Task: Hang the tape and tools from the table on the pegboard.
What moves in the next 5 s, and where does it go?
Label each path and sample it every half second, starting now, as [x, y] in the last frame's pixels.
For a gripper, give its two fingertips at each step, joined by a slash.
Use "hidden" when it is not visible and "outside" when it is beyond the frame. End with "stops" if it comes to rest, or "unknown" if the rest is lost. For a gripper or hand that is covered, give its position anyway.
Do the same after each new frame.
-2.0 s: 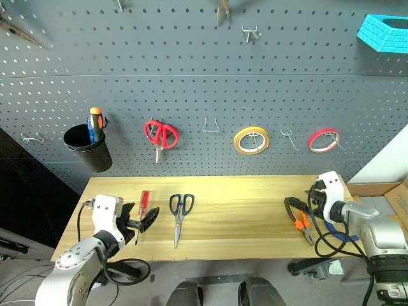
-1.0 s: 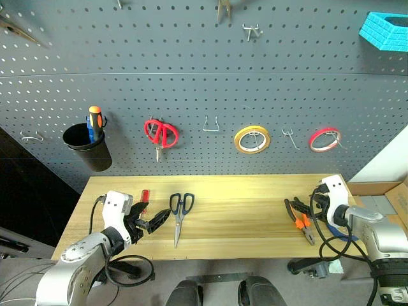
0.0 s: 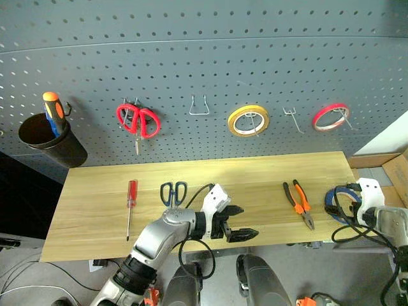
blue tape roll: [343, 204] [345, 199] [351, 198] [351, 196] [348, 195] [337, 184] [317, 157] [307, 131] [286, 130] [277, 131] [278, 128]
orange and black pliers: [299, 205] [301, 199] [303, 198] [303, 198] [303, 198] [303, 198] [295, 199] [293, 201] [291, 203] stops
blue-handled scissors: [172, 205] [172, 199] [173, 197] [173, 196] [175, 195] [175, 196] [170, 206] [170, 210] stops
red-handled screwdriver: [131, 206] [130, 201] [131, 198] [130, 196] [131, 196] [131, 196] [127, 206] [129, 210] [131, 211] stops
left gripper: [244, 210]/[259, 233] [241, 218]/[257, 242] [239, 215]/[256, 238] [233, 212]/[251, 234] [229, 210]/[247, 230] [206, 185]/[224, 204] [207, 165]/[224, 185] [217, 137]/[237, 161] [211, 139]/[232, 162] [207, 140]/[228, 161] [198, 156]/[219, 177]
right gripper: [325, 208]/[349, 205] [317, 211]/[341, 204] [320, 198]/[342, 192] [325, 191]/[347, 189] [330, 193]/[347, 191] [320, 185]/[331, 185] [302, 161]/[312, 159] [289, 137]/[301, 135] [270, 135]/[281, 133] [261, 135]/[272, 133] [263, 165]/[283, 159]

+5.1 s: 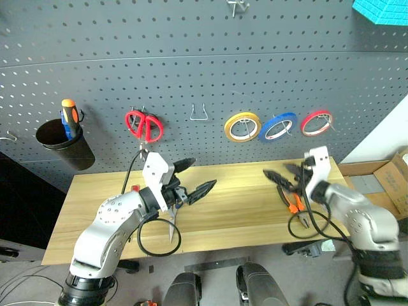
blue tape roll: [278, 128] [283, 125] [290, 120] [294, 117] stops
orange and black pliers: [293, 205] [294, 202] [298, 199] [297, 197] [280, 195] [229, 144] [193, 75] [195, 47] [194, 45] [200, 63] [204, 76]
blue-handled scissors: [173, 211] [173, 205] [174, 200] [175, 198] stops
red-handled screwdriver: [133, 210] [132, 205] [132, 200] [133, 198] stops
left gripper: [196, 159]/[217, 180] [194, 179]/[214, 200] [194, 189]/[214, 211] [192, 192]/[213, 214] [183, 178]/[205, 197] [169, 153]/[194, 169] [153, 134]/[185, 149] [158, 137]/[192, 152] [161, 139]/[195, 154] [162, 141]/[195, 155] [159, 143]/[192, 155]
right gripper: [263, 171]/[286, 164] [275, 192]/[294, 186] [284, 197]/[302, 191] [289, 200]/[303, 195] [274, 201]/[286, 197] [223, 156]/[238, 144] [186, 96]/[208, 79] [183, 65]/[208, 51] [182, 59]/[208, 45] [189, 77]/[214, 62] [190, 89]/[218, 69]

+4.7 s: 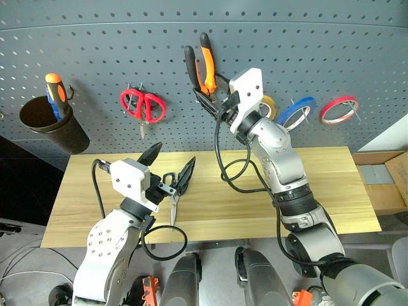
blue tape roll: [296, 115] [296, 115] [291, 114] [291, 115] [291, 115] [291, 116] [293, 116] [303, 118] [303, 120] stops
orange and black pliers: [203, 73] [205, 78] [202, 79] [202, 79] [203, 79] [204, 78] [204, 78] [215, 78] [217, 80] [219, 82] [219, 82]
blue-handled scissors: [174, 196] [175, 196] [173, 196] [173, 196] [173, 196] [174, 195] [169, 180] [160, 140] [152, 130] [145, 120] [146, 119]
red-handled screwdriver: [132, 196] [133, 195] [133, 194] [132, 194] [132, 194] [132, 194] [132, 194] [140, 192] stops
left gripper: [162, 142]/[195, 156] [157, 143]/[191, 155] [150, 177]/[177, 182] [153, 200]/[175, 201] [163, 200]/[186, 199] [173, 201]/[180, 201] [167, 187]/[172, 187] [157, 151]/[165, 152] [150, 143]/[159, 144] [144, 135]/[153, 136] [146, 135]/[156, 137]
right gripper: [193, 89]/[216, 74] [189, 89]/[220, 66] [222, 135]/[250, 113] [222, 197]/[237, 175] [221, 198]/[237, 176] [220, 201]/[235, 179] [221, 200]/[235, 177] [214, 200]/[226, 175] stops

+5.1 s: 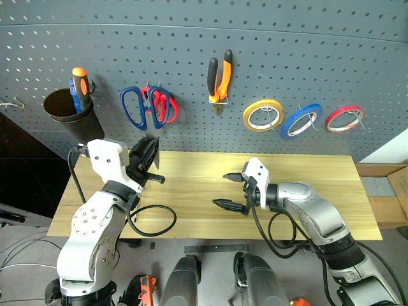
blue tape roll: [301, 122] [300, 122] [296, 121] [295, 121] [294, 121] [292, 120] [291, 120] [294, 121] [295, 120] [297, 118] [298, 116]
orange and black pliers: [219, 82] [219, 83] [215, 84] [214, 84] [213, 84] [210, 84] [209, 84] [213, 84] [213, 82] [213, 79] [212, 76]
blue-handled scissors: [148, 120] [151, 122] [164, 124] [161, 123] [158, 122] [156, 120] [152, 119] [153, 119] [153, 118] [151, 116] [149, 115]
left gripper: [147, 136]/[158, 138] [156, 137]/[163, 139] [168, 140]/[177, 142] [164, 139]/[173, 140] [161, 137]/[170, 139] [159, 135]/[168, 135] [142, 143]/[161, 143] [122, 167]/[148, 166] [121, 174]/[146, 173] [124, 175]/[148, 176] [129, 175]/[150, 176]
right gripper: [212, 201]/[222, 176] [212, 200]/[222, 176] [213, 200]/[224, 176] [214, 200]/[225, 176] [214, 201]/[225, 177] [213, 201]/[224, 177] [209, 197]/[221, 173] [202, 195]/[216, 171] [198, 199]/[211, 174] [198, 204]/[211, 177] [198, 207]/[210, 180]

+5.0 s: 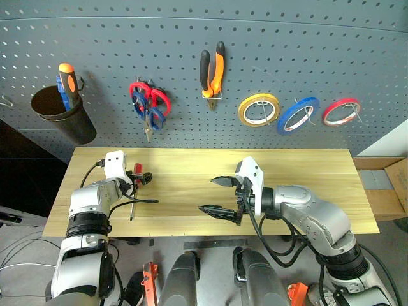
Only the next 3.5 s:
blue tape roll: [298, 116] [300, 117] [304, 118] [308, 126] [308, 129] [303, 127] [300, 126] [299, 126]
orange and black pliers: [212, 76] [211, 76] [217, 77] [227, 85] [229, 88] [225, 87] [222, 87] [221, 87]
blue-handled scissors: [149, 115] [148, 117] [152, 117] [164, 118] [166, 120] [162, 120] [160, 120] [159, 120]
red-handled screwdriver: [136, 188] [137, 191] [129, 168] [75, 102] [19, 44] [40, 47] [70, 90] [81, 110]
left gripper: [129, 175]/[150, 176] [135, 181]/[142, 180] [124, 154]/[135, 156] [59, 88]/[81, 89] [9, 18]/[15, 19] [24, 29]/[41, 30] [28, 40]/[62, 43] [42, 46]/[78, 51]
right gripper: [198, 207]/[210, 180] [198, 206]/[210, 179] [195, 197]/[205, 170] [169, 183]/[177, 148] [165, 182]/[173, 147] [168, 185]/[177, 151] [174, 178]/[184, 147] [183, 163]/[196, 136]

